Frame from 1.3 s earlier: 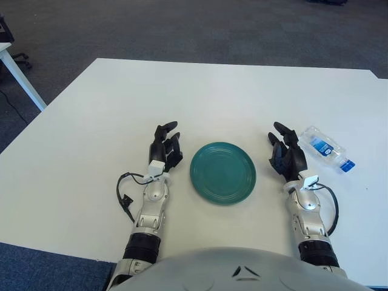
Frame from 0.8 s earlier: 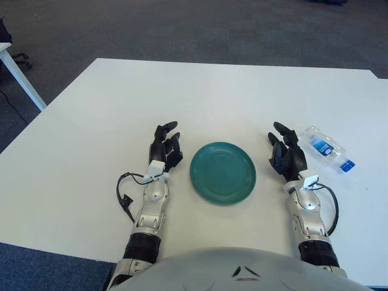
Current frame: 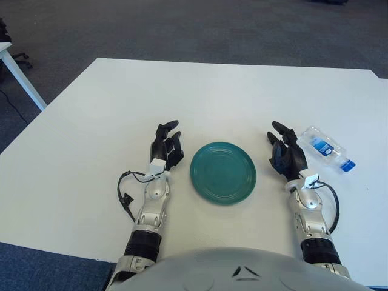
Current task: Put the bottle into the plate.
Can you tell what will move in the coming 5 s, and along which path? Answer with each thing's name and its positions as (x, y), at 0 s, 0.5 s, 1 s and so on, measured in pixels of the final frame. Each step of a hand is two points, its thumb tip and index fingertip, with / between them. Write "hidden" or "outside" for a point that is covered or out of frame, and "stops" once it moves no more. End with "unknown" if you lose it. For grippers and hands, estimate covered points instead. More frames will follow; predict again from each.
left robot hand: (176, 136)/(178, 122) (178, 135)/(179, 121) (179, 134)/(180, 120) (179, 133)/(181, 119) (181, 133)/(182, 118) (181, 132)/(183, 117) (182, 131)/(184, 116) (182, 130)/(184, 115) (182, 130)/(184, 115) (178, 130)/(181, 115) (172, 131)/(174, 113)
right robot hand: (276, 142)/(272, 122) (278, 134)/(276, 110) (279, 125)/(280, 98) (281, 115)/(285, 86) (284, 113)/(295, 78) (292, 114)/(305, 76) (299, 118)/(312, 78) (301, 121)/(314, 80) (306, 125)/(319, 84) (307, 133)/(321, 95) (310, 138)/(325, 99)

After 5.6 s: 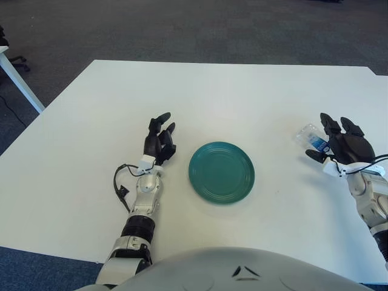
clear plastic bottle with blue cap: (325, 148) (326, 146) (327, 144) (327, 142) (325, 140) (323, 138) (322, 137) (323, 138) stops
left robot hand: (167, 131)/(170, 114) (165, 135)/(169, 117) (163, 139)/(168, 120) (161, 142)/(167, 124) (159, 144)/(166, 125) (157, 146)/(164, 126) (155, 148)/(163, 128) (154, 150)/(163, 129) (153, 152)/(165, 131) stops
right robot hand: (306, 152)/(321, 113) (305, 151)/(323, 114) (305, 150)/(324, 115) (304, 149)/(325, 115) (303, 146)/(324, 113) (302, 143)/(323, 111) (302, 141)/(322, 112) (306, 142)/(323, 118) (316, 144)/(334, 124) (326, 144)/(343, 129) (328, 140)/(346, 132)

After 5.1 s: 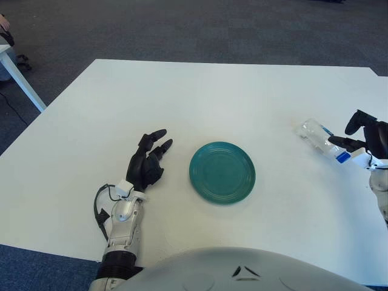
left robot hand: (153, 153)/(166, 131) (153, 153)/(166, 131) (153, 152)/(166, 131) (153, 152)/(166, 130) (153, 152)/(166, 130) (152, 152)/(166, 130) (152, 152)/(166, 130) (152, 152)/(166, 130) (150, 155)/(164, 132) (149, 157)/(163, 133) (147, 160)/(162, 136)
right robot hand: (328, 139)/(346, 133) (325, 141)/(341, 129) (323, 143)/(336, 124) (320, 145)/(331, 120) (318, 150)/(329, 121) (317, 152)/(327, 119) (315, 151)/(323, 117) (318, 145)/(325, 111) (316, 143)/(323, 109) (315, 138)/(321, 103) (312, 138)/(319, 105)

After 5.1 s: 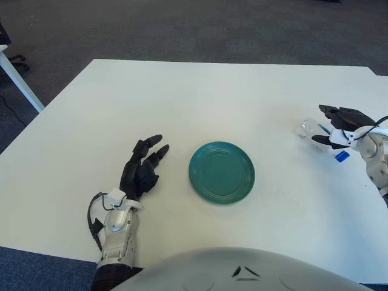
left robot hand: (146, 160)/(162, 136) (142, 165)/(159, 141) (138, 168)/(156, 143) (133, 169)/(152, 144) (130, 169)/(150, 144) (127, 167)/(147, 143) (126, 165)/(146, 141) (124, 165)/(145, 141) (122, 165)/(144, 141) (119, 166)/(141, 141) (112, 166)/(136, 142)
right robot hand: (312, 138)/(319, 105) (299, 133)/(308, 104) (293, 133)/(303, 104) (288, 133)/(299, 104) (289, 136)/(302, 108) (293, 135)/(307, 108) (297, 131)/(314, 105) (298, 132)/(316, 107) (299, 134)/(317, 109) (298, 135)/(316, 111) (295, 133)/(313, 110)

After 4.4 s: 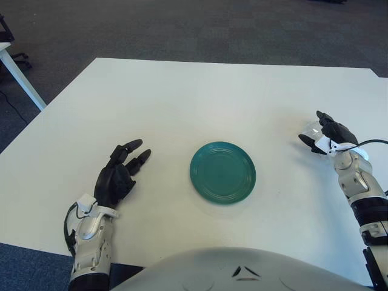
clear plastic bottle with blue cap: (324, 142) (322, 142) (319, 141) (317, 140) (316, 140) (317, 140) (320, 140) (321, 141) (323, 141) (326, 144) (326, 145)
left robot hand: (120, 165)/(142, 141) (114, 166)/(137, 141) (107, 166)/(132, 142) (103, 166)/(129, 142) (102, 166)/(128, 141) (102, 165)/(128, 140) (103, 165)/(130, 140) (106, 166)/(132, 141) (110, 166)/(135, 141) (113, 166)/(137, 142) (115, 165)/(139, 142)
right robot hand: (299, 135)/(317, 112) (296, 133)/(313, 111) (293, 131)/(310, 110) (290, 130)/(307, 109) (289, 130)/(306, 109) (289, 132)/(308, 111) (289, 134)/(310, 113) (290, 134)/(311, 115) (292, 134)/(313, 117) (299, 130)/(312, 120) (300, 132)/(310, 122)

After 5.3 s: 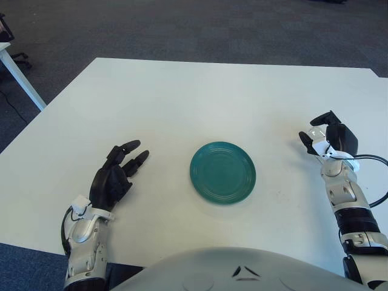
clear plastic bottle with blue cap: (326, 145) (326, 145) (327, 144) (335, 134) (341, 127) (338, 127) (334, 127) (307, 122) (282, 118) (266, 117) (255, 122)
left robot hand: (116, 165)/(140, 142) (117, 165)/(141, 142) (118, 164)/(142, 141) (121, 164)/(143, 140) (123, 163)/(145, 140) (124, 163)/(146, 140) (125, 163)/(147, 140) (125, 163)/(147, 140) (126, 163)/(147, 140) (129, 165)/(150, 141) (131, 166)/(151, 142)
right robot hand: (300, 132)/(310, 122) (299, 132)/(310, 122) (299, 131)/(310, 121) (305, 121)/(317, 110) (309, 114)/(321, 101) (305, 114)/(317, 102) (302, 115)/(313, 102) (275, 116)/(284, 101) (251, 117)/(258, 101) (235, 120)/(240, 103) (225, 127)/(228, 109)

